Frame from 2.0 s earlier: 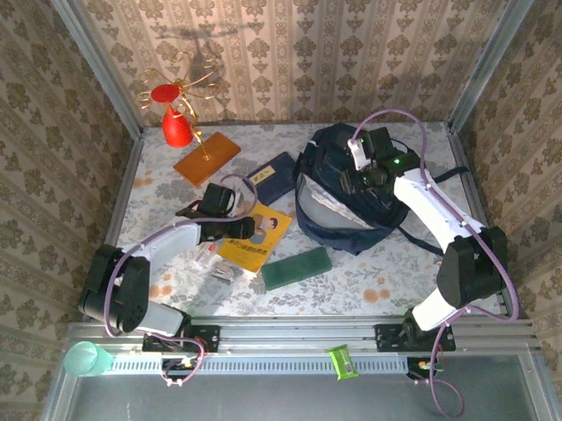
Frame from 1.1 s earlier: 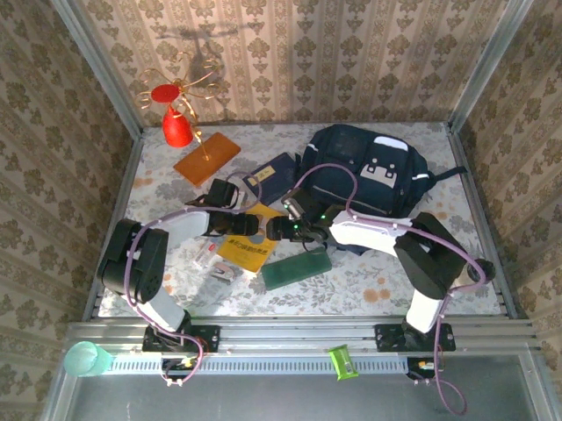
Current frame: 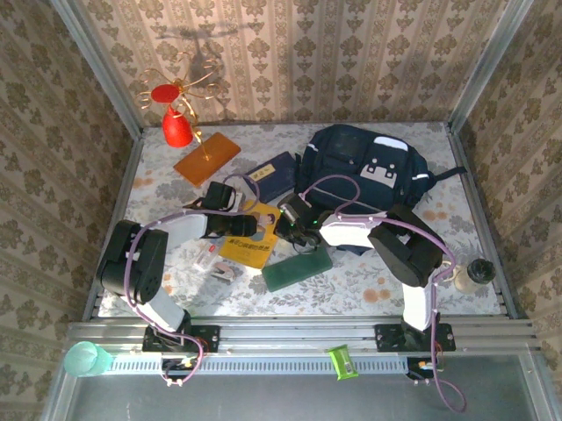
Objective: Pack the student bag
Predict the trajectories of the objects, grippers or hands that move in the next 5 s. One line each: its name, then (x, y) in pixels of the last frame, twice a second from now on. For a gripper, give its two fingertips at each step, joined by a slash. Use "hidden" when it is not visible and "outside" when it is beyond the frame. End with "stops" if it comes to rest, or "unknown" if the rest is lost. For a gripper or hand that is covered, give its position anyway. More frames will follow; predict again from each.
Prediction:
yellow picture book: (252, 235) (252, 235) (250, 233) (254, 225) (257, 214) (261, 196) (263, 182) (271, 178) (270, 183) (265, 188) (263, 189)
robot's left gripper: (239, 220)/(257, 222) (239, 220)/(257, 222) (239, 220)/(257, 222) (239, 220)/(257, 222) (236, 200)/(255, 202) (230, 181)/(246, 180) (253, 184)/(261, 184) (257, 179)/(259, 180) (256, 185)/(258, 185) (254, 188)/(256, 188) (251, 188)/(254, 188)
robot's right gripper: (276, 230)/(279, 231) (275, 228)/(279, 230) (267, 223)/(273, 226) (273, 224)/(274, 225) (276, 199)/(277, 199) (286, 173)/(286, 174) (284, 170)/(285, 170) (295, 167)/(296, 167) (325, 176)/(344, 176) (334, 210)/(361, 196) (339, 232)/(356, 216)

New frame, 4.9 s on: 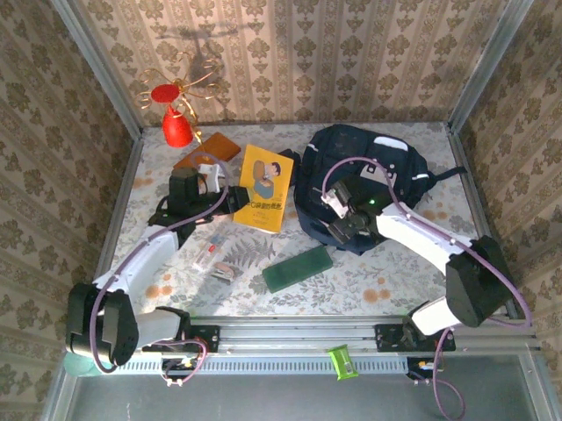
navy backpack: (361, 186) (361, 186) (358, 183) (354, 183) (349, 185) (347, 184) (346, 184) (345, 183) (345, 183) (345, 184) (349, 185)
yellow picture book: (263, 189) (262, 193) (269, 198) (290, 208) (319, 193) (329, 182) (333, 175) (336, 170) (333, 171) (332, 172) (336, 176)
robot's left gripper: (252, 188)/(254, 188) (251, 191)/(254, 191) (256, 194)/(259, 194) (280, 205)/(283, 204) (312, 185)/(314, 184) (321, 175)/(322, 173) (324, 169)/(325, 167) (328, 167)/(330, 164) (320, 174)/(328, 167) (316, 177)/(324, 172) (264, 180)/(276, 176)
robot's right gripper: (338, 229)/(356, 212) (341, 224)/(344, 220) (344, 188)/(344, 187) (342, 156)/(343, 155) (341, 154)/(342, 153) (341, 149)/(342, 149) (336, 152)/(337, 151) (333, 154)/(334, 153) (334, 155)/(335, 154) (336, 160)/(337, 160) (345, 182)/(346, 181)

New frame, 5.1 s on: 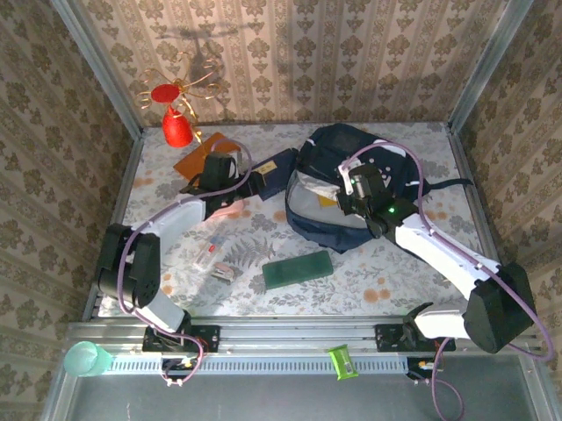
navy book with yellow label: (275, 173) (275, 173) (275, 174) (277, 177) (279, 180) (280, 186) (280, 193) (280, 199) (279, 204) (275, 210) (269, 215)
robot's left gripper: (250, 178)/(265, 175) (249, 156)/(265, 155) (257, 159)/(272, 160) (260, 173)/(268, 174) (262, 175)/(270, 177) (267, 179)/(267, 179) (264, 202)/(264, 202) (257, 210)/(264, 210) (260, 216)/(270, 216) (258, 216)/(263, 217) (248, 218)/(255, 218)
robot's right gripper: (342, 189)/(348, 187) (324, 204)/(342, 196) (320, 206)/(339, 198) (319, 206)/(337, 199) (318, 208)/(337, 201) (317, 212)/(335, 205) (316, 212)/(334, 205) (313, 213)/(331, 207) (283, 211)/(299, 204) (287, 217)/(301, 214) (283, 218)/(297, 214)

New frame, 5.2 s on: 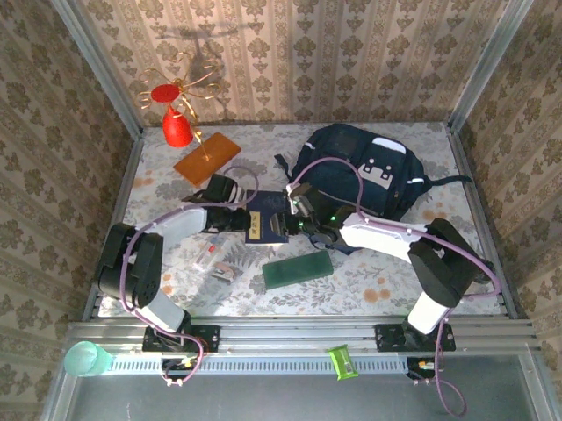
navy book with yellow label: (267, 217) (267, 217) (270, 216) (275, 215) (279, 209) (280, 196) (281, 183) (329, 162) (393, 158) (398, 174) (382, 191)
robot's left gripper: (242, 216)/(251, 217) (245, 221)/(255, 221) (253, 221)/(258, 221) (258, 217)/(263, 217) (267, 214)/(268, 214) (260, 202)/(260, 202) (268, 188)/(268, 188) (277, 187)/(286, 190) (325, 201)/(333, 220) (334, 211)/(335, 219) (335, 206)/(335, 207)
robot's right gripper: (274, 221)/(288, 218) (274, 231)/(286, 230) (274, 230)/(284, 228) (273, 229)/(283, 228) (273, 228)/(283, 227) (276, 210)/(293, 207) (282, 199)/(295, 202) (325, 178)/(326, 179) (396, 170)/(397, 172) (393, 180)/(394, 182) (386, 202)/(387, 204)

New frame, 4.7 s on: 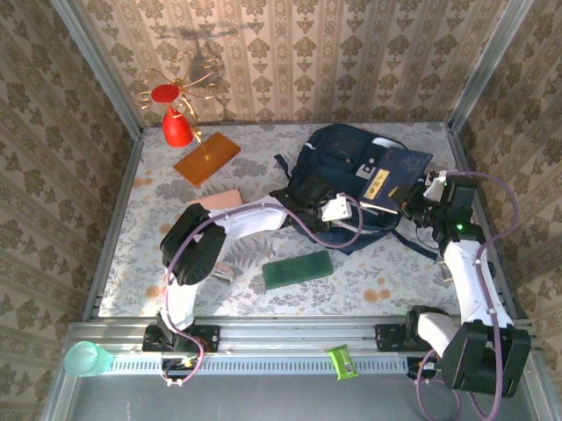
navy book with yellow label: (395, 181) (374, 198) (353, 216) (339, 219) (336, 199) (342, 185) (349, 170) (350, 171) (346, 171) hidden hidden
robot's left gripper: (335, 214)/(335, 216) (333, 196)/(334, 197) (339, 158)/(339, 159) (339, 149)/(340, 149) (341, 143)/(342, 144) (343, 143)/(343, 144) (343, 145)/(344, 146) (340, 142)/(341, 142) (339, 147)/(339, 147) (326, 192)/(335, 200) (279, 173)/(295, 174)
robot's right gripper: (390, 192)/(392, 194) (385, 213)/(386, 215) (357, 242)/(358, 244) (336, 227)/(338, 229) (334, 209)/(335, 211) (333, 190)/(334, 192) (344, 175)/(346, 182) (343, 177)/(352, 189) (362, 189)/(373, 198) (382, 188)/(397, 201) (381, 186)/(399, 201)

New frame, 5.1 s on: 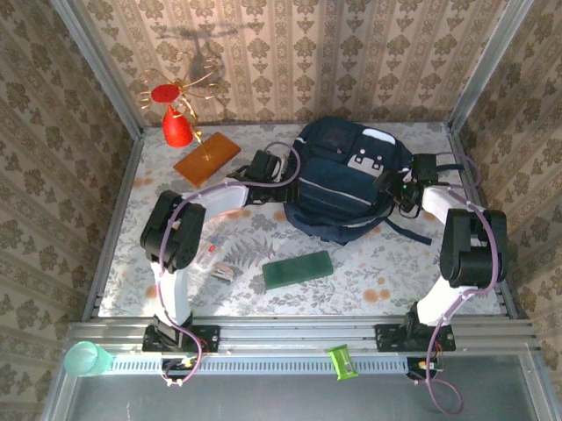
navy backpack: (347, 180) (344, 179) (338, 183) (334, 185) (333, 185) (333, 179) stops
robot's left gripper: (285, 185)/(300, 187) (318, 205)/(326, 207) (347, 214)/(359, 222) (277, 198)/(296, 198) (272, 204)/(295, 201) (284, 201)/(300, 198) (295, 197)/(300, 196) (299, 197)/(300, 197) stops
robot's right gripper: (379, 184)/(395, 198) (374, 167)/(387, 177) (357, 147)/(375, 154) (340, 199)/(361, 200) (344, 215)/(364, 217) (346, 204)/(366, 204) (347, 202)/(367, 201) (327, 214)/(345, 209) (299, 240)/(311, 235) (298, 230)/(313, 225) (296, 219)/(307, 216)

